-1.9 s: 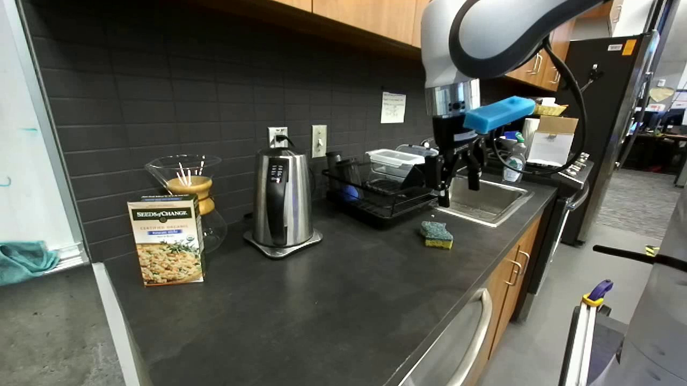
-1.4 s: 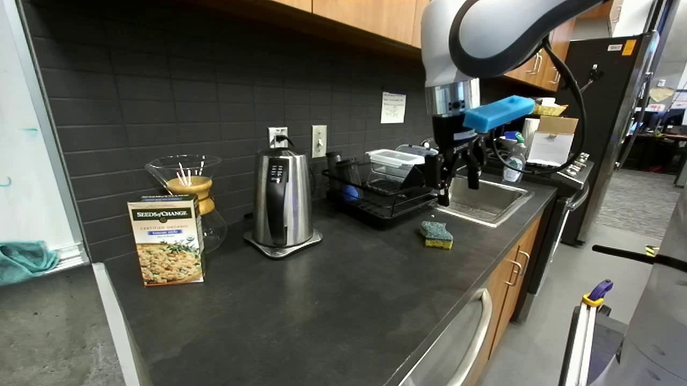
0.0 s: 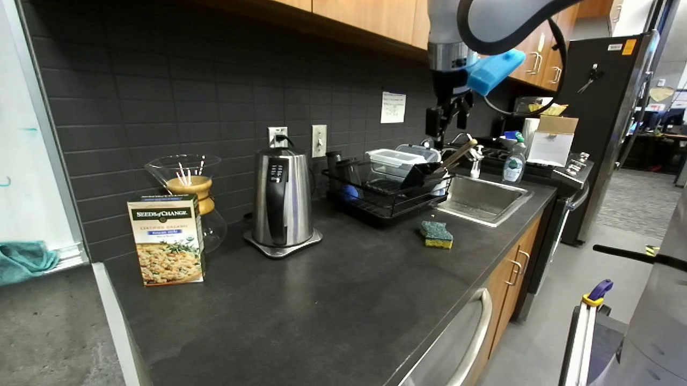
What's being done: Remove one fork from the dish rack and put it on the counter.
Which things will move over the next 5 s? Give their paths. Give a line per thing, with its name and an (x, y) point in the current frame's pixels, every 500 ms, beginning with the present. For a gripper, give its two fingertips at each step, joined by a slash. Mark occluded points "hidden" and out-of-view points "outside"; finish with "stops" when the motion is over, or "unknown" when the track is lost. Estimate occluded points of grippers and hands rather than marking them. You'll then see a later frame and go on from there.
gripper: (460, 129)/(439, 147) (454, 122)/(436, 139) (453, 133)/(438, 150) (453, 145)/(441, 163) (448, 152)/(437, 171) (440, 151)/(428, 172) (432, 154)/(420, 174) stops

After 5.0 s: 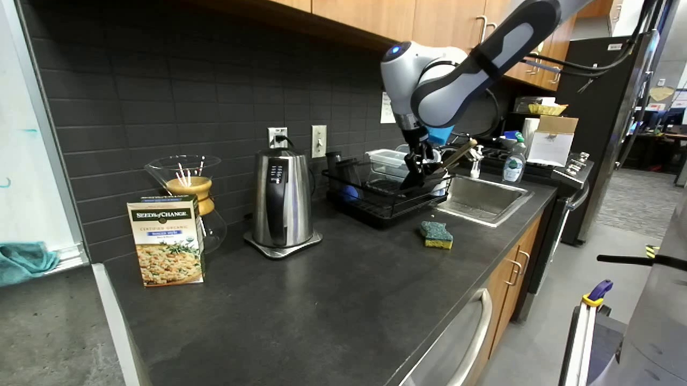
black plastic fork: (421, 175) (421, 175) (421, 175) (421, 175) (421, 175) (421, 175) (421, 175) (422, 173) (423, 168) (423, 162) (425, 156)
gripper: (430, 158)/(422, 174) (430, 160)/(422, 174) (428, 161)/(422, 173) (426, 165)/(424, 170) (428, 160)/(421, 174) (431, 161)/(422, 177) (429, 169)/(427, 172) (428, 169)/(427, 170) (427, 161)/(427, 162) (428, 155)/(427, 156) (428, 149)/(427, 150)

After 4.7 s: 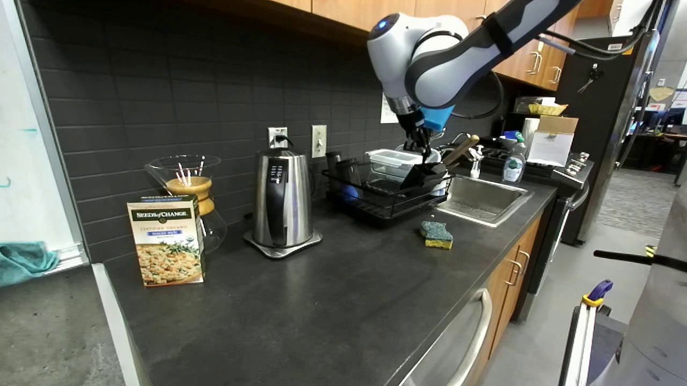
black plastic fork: (424, 160) (426, 153) (423, 151) (414, 162) (404, 178) (399, 195) (396, 212) (387, 221) (384, 236) (384, 244) (384, 244)
gripper: (427, 153)/(426, 154) (428, 145)/(427, 146) (427, 139)/(426, 140) (418, 148)/(418, 149) (406, 169)/(405, 171) (400, 189)/(399, 190) (398, 206)/(397, 208) (387, 217)/(387, 219) (386, 220)/(385, 226) (385, 213)/(382, 238) (386, 210)/(378, 247)

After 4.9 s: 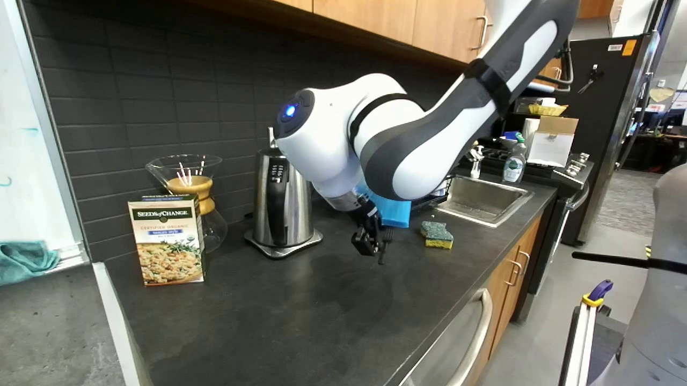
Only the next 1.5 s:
gripper: (385, 210)/(379, 247) (390, 194)/(377, 228) (410, 174)/(390, 202) (435, 162)/(411, 185)

